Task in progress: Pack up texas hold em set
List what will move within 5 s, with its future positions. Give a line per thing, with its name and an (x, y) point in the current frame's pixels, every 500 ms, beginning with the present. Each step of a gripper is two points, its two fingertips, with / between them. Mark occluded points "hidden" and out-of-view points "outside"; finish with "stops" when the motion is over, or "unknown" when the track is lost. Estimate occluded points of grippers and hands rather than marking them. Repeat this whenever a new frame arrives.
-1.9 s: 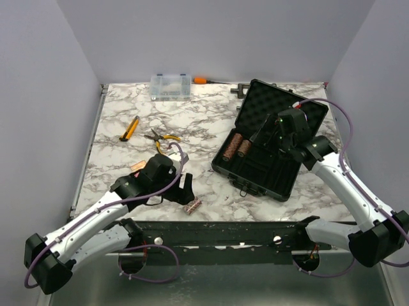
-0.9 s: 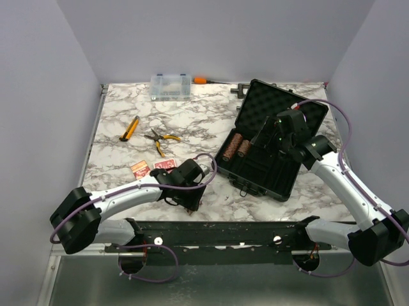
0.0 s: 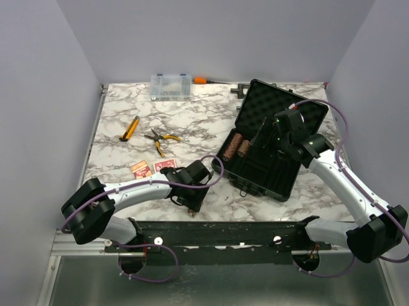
short poker chip stack: (194, 207) (196, 206) (194, 205) (201, 191) (203, 168) (206, 150) (214, 140) (216, 137) stops
robot's left gripper: (191, 206)/(199, 210) (193, 205)/(201, 209) (192, 205)/(200, 208) (201, 189)/(209, 192) (202, 167)/(210, 167) (208, 149)/(213, 148) (216, 140)/(220, 138) (219, 137)/(222, 134) (219, 135)/(223, 132) stops
robot's right gripper: (252, 142)/(273, 152) (253, 142)/(273, 152) (253, 143)/(274, 153) (253, 142)/(273, 151) (240, 143)/(255, 151) (231, 148)/(236, 153) (226, 148)/(226, 150) (217, 147)/(216, 149) (213, 145)/(213, 147) (213, 141)/(212, 143) (212, 141)/(212, 143)

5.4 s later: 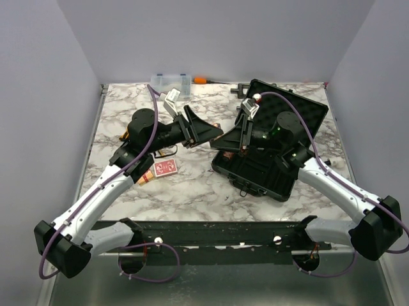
short poker chip stack: (216, 136) (217, 136) (230, 145) (238, 159) (236, 162) (237, 162) stops
robot's left gripper: (215, 134)/(222, 130) (204, 142)/(212, 138) (175, 160)/(191, 160) (154, 175)/(173, 177) (141, 177)/(160, 177) (136, 177)/(155, 175) stops
robot's right gripper: (212, 143)/(212, 145) (212, 144)/(214, 146) (224, 152)/(230, 156) (232, 167)/(239, 172) (229, 165)/(236, 170) (230, 165)/(238, 170) (233, 162)/(240, 167) (233, 161)/(241, 166) (232, 160)/(241, 165) (227, 153)/(242, 162) (229, 139)/(248, 149)

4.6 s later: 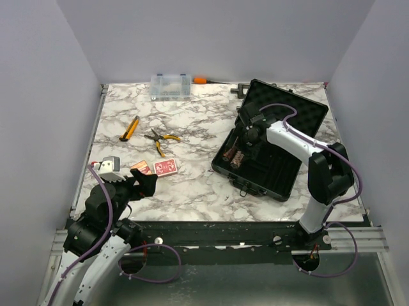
red-backed card deck: (166, 168) (166, 168) (166, 168) (166, 168) hidden (166, 168) (166, 168) (166, 168) (166, 168) (169, 167) (180, 162)
robot's left gripper: (136, 177)/(155, 174) (136, 177)/(156, 174) (142, 177)/(163, 174) (154, 178)/(176, 174) (157, 169)/(180, 168) (155, 169)/(176, 165) (154, 168)/(175, 162) (156, 167)/(176, 162) (154, 169)/(174, 162) (157, 173)/(176, 165) (172, 168)/(191, 164)
robot's right gripper: (227, 151)/(242, 160) (231, 139)/(251, 150) (242, 151)/(262, 160) (244, 156)/(265, 164) (246, 159)/(267, 166) (247, 163)/(269, 171) (247, 164)/(268, 172) (246, 163)/(267, 171) (245, 164)/(266, 172) stops

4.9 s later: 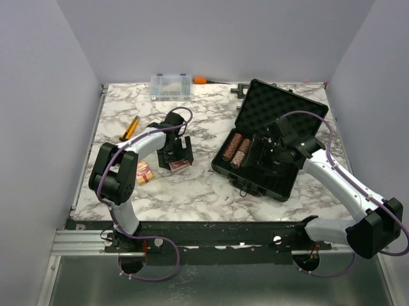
red-backed card deck: (179, 163) (185, 160) stops
red and yellow card box: (142, 173) (142, 173) (142, 173) (142, 173) (144, 171) (147, 168) (154, 163) (172, 156) (203, 153) (238, 159) (251, 164)
robot's left gripper: (171, 168)/(191, 164) (176, 165)/(197, 165) (137, 172)/(157, 162) (134, 179)/(150, 170) (139, 176)/(151, 170) (142, 170)/(154, 165) (149, 163)/(162, 160) (166, 158)/(179, 157) (198, 153)/(210, 149) (234, 162)/(246, 153) (250, 170)/(261, 160)
robot's right gripper: (244, 164)/(265, 173) (244, 164)/(265, 173) (243, 166)/(263, 174) (245, 168)/(265, 176) (245, 168)/(265, 176) (244, 168)/(265, 176) (243, 164)/(264, 173) (247, 165)/(268, 173) (259, 162)/(280, 173) (276, 161)/(296, 177) (285, 164)/(305, 182)

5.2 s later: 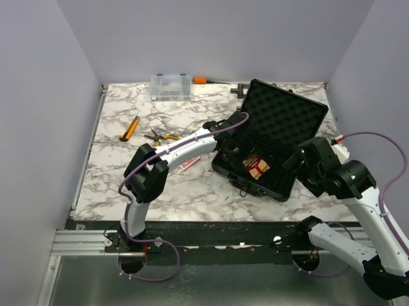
robot's left gripper: (252, 170)/(263, 160) (250, 173)/(265, 159) (252, 168)/(269, 152) (204, 160)/(222, 146) (165, 176)/(187, 173) (148, 182)/(170, 181) stops
robot's right gripper: (287, 164)/(306, 183) (287, 165)/(306, 183) (280, 165)/(302, 179) (258, 161)/(280, 163) (252, 162)/(274, 155) (250, 172)/(266, 159) (251, 176)/(265, 161) (254, 174)/(268, 159) stops

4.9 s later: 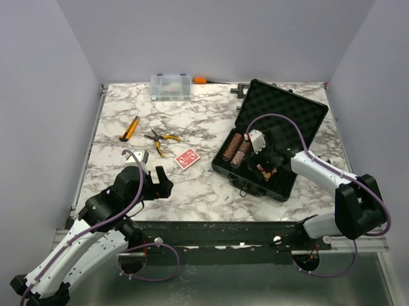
red and yellow card box: (262, 169) (262, 169) (260, 169) (259, 170) (254, 170) (252, 172) stops
robot's right gripper: (255, 173)/(268, 160) (253, 169)/(267, 157) (255, 169)/(265, 161) (252, 169)/(261, 161) (245, 171)/(254, 164) (245, 172)/(252, 163) (246, 175)/(253, 165) (245, 176)/(252, 164) (242, 172)/(253, 156) (249, 159)/(257, 157) (258, 182)/(258, 182)

